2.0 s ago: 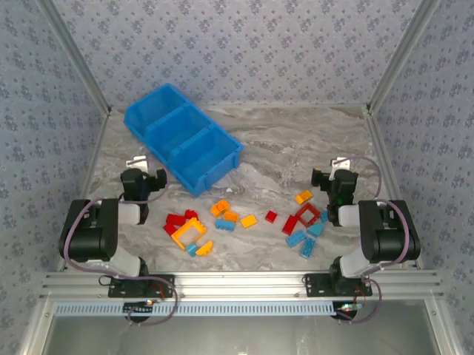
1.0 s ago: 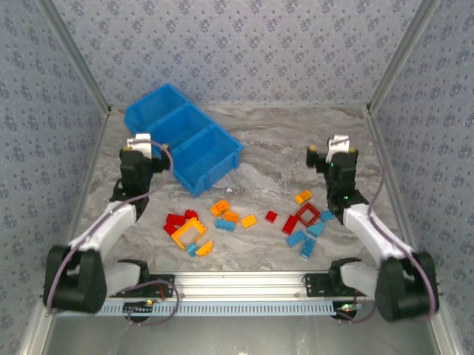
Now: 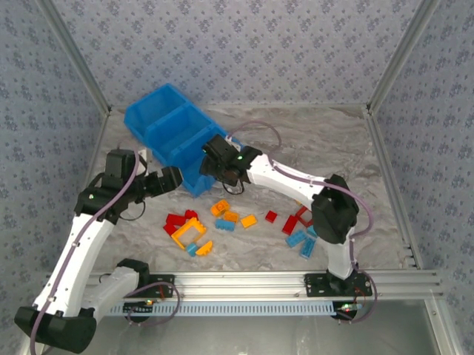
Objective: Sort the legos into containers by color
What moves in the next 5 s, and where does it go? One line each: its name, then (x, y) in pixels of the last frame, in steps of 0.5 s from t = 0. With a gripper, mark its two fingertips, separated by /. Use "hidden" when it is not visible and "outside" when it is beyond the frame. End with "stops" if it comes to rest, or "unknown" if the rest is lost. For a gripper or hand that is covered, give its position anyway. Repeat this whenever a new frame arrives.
blue three-compartment bin: (183, 139) (185, 139) (201, 141) (233, 146) (249, 146) stops
light blue rectangular brick: hidden hidden hidden (330, 214) (330, 214) (330, 214) (329, 214) (325, 208) (306, 176) (291, 151) (293, 155)
robot's left gripper: (155, 185)/(178, 176) (156, 189)/(179, 180) (157, 188)/(180, 179) (166, 188)/(187, 180) (174, 189)/(194, 181) (205, 197)/(226, 199) (249, 212)/(270, 227) (256, 204)/(277, 220) (249, 192)/(272, 206) (227, 169)/(254, 173) (230, 172)/(257, 176)
robot's right gripper: (208, 169)/(226, 176) (216, 165)/(224, 169) (254, 153)/(256, 154) (297, 149)/(298, 149) (307, 146)/(317, 147) (332, 163)/(348, 171) (327, 206)/(339, 221) (325, 208)/(332, 218) (316, 175)/(323, 180) (290, 146)/(297, 147) (287, 148)/(301, 150)

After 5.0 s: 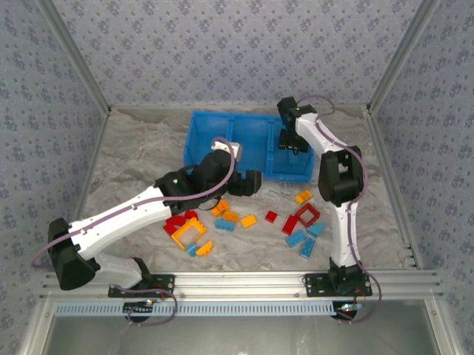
yellow window frame brick: (188, 233) (188, 233) (188, 233) (188, 234) (188, 231) (192, 197) (200, 151) (205, 138) (204, 142) stops
robot's left gripper: (230, 173)/(256, 176) (184, 215)/(205, 210) (189, 235)/(200, 237) (195, 235)/(201, 237) (199, 230)/(200, 231) (209, 192)/(209, 193) (215, 138)/(215, 138) (215, 129)/(216, 129) (214, 137)/(214, 137) (211, 135)/(218, 136) (224, 134)/(240, 137)
robot's right gripper: (287, 148)/(301, 150) (258, 165)/(273, 164) (236, 221)/(250, 215) (241, 227)/(254, 222) (242, 226)/(256, 222) (238, 217)/(253, 211) (230, 170)/(252, 161) (209, 150)/(231, 142) (200, 163)/(222, 154) (228, 172)/(250, 165) (303, 182)/(320, 189)

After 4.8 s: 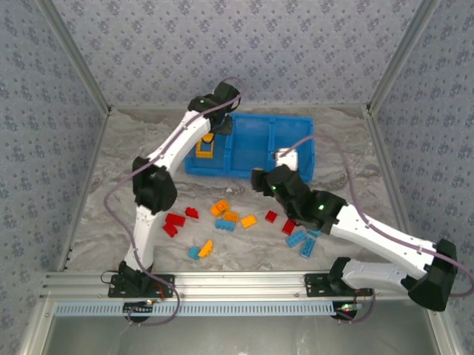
red window frame brick: hidden (307, 214) (307, 214) (306, 214) (297, 196) (263, 162) (244, 146) stops
robot's left gripper: (214, 127)/(223, 128) (247, 182)/(260, 190) (256, 212)/(268, 219) (258, 213)/(270, 221) (254, 208)/(267, 216) (212, 159)/(229, 160) (208, 148)/(225, 146) (213, 147)/(229, 146) (201, 156)/(218, 154) (190, 204)/(204, 198) (193, 218)/(203, 206)
robot's right gripper: (258, 170)/(280, 169) (313, 204)/(326, 212) (313, 212)/(322, 219) (313, 212)/(318, 216) (316, 206)/(318, 207) (265, 155)/(268, 155) (253, 135)/(255, 135) (250, 139)/(254, 139) (249, 127)/(259, 128) (239, 179)/(256, 173) (235, 217)/(251, 205)

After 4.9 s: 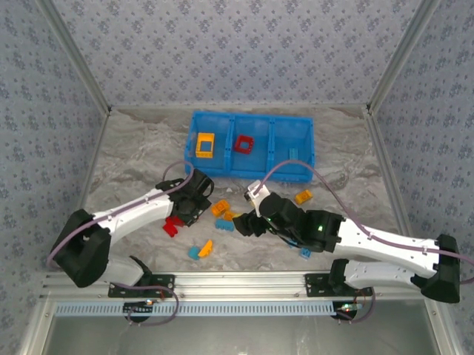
small red sloped brick: (192, 213) hidden hidden hidden hidden (256, 150) stops
robot's left gripper: (193, 217)/(203, 206) (190, 220)/(197, 208) (192, 214)/(194, 210) (237, 165)/(241, 163) (253, 147)/(257, 146) (252, 148)/(262, 146) (240, 148)/(260, 147) (246, 214)/(264, 227) (249, 216)/(267, 230) (245, 205)/(264, 218) (254, 189)/(275, 201)
robot's right gripper: (236, 216)/(252, 204) (231, 220)/(247, 207) (230, 219)/(246, 208) (264, 178)/(286, 175) (263, 160)/(285, 160) (262, 163)/(284, 164) (304, 199)/(326, 208) (304, 225)/(324, 234) (306, 227)/(320, 234) (308, 209)/(318, 213) (288, 162)/(298, 165)

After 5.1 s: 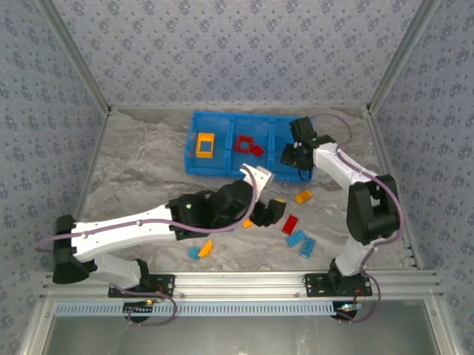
orange rounded brick: hidden hidden hidden hidden hidden hidden (209, 179) (209, 147) (218, 143) stops
robot's left gripper: (260, 189)/(282, 202) (270, 196)/(291, 211) (218, 195)/(241, 198) (202, 207)/(220, 214) (206, 204)/(220, 212) (214, 204)/(223, 210) (208, 184)/(215, 187) (207, 137)/(214, 137) (211, 139)/(223, 137) (198, 133)/(212, 129) (203, 190)/(219, 193)
robot's right gripper: (287, 160)/(296, 163) (282, 160)/(294, 164) (279, 145)/(295, 147) (260, 208)/(276, 203) (248, 215)/(265, 210) (245, 218)/(261, 212) (235, 218)/(251, 208) (208, 178)/(228, 167) (214, 170)/(234, 161) (232, 182)/(252, 174) (239, 208)/(256, 198)

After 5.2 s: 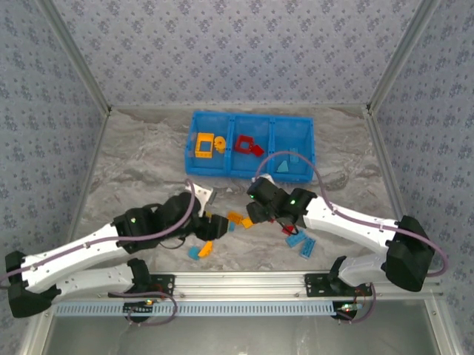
red rectangular brick: (290, 225) (290, 225) (290, 225) (288, 215) (253, 165) (247, 161) (244, 164) stops
robot's left gripper: (210, 216)/(226, 221) (238, 223)/(253, 233) (238, 222)/(254, 232) (228, 210)/(245, 219) (204, 182)/(224, 185) (209, 185)/(228, 188) (209, 189)/(228, 192) (188, 197)/(208, 198) (169, 219)/(188, 215) (170, 236)/(185, 230) (197, 241)/(211, 245)
robot's right gripper: (254, 210)/(273, 203) (285, 216)/(303, 221) (286, 217)/(299, 223) (286, 208)/(293, 211) (249, 158)/(257, 159) (243, 154)/(252, 155) (242, 140)/(256, 141) (249, 158)/(266, 155) (233, 215)/(250, 204) (220, 227)/(236, 215) (237, 226)/(253, 214)

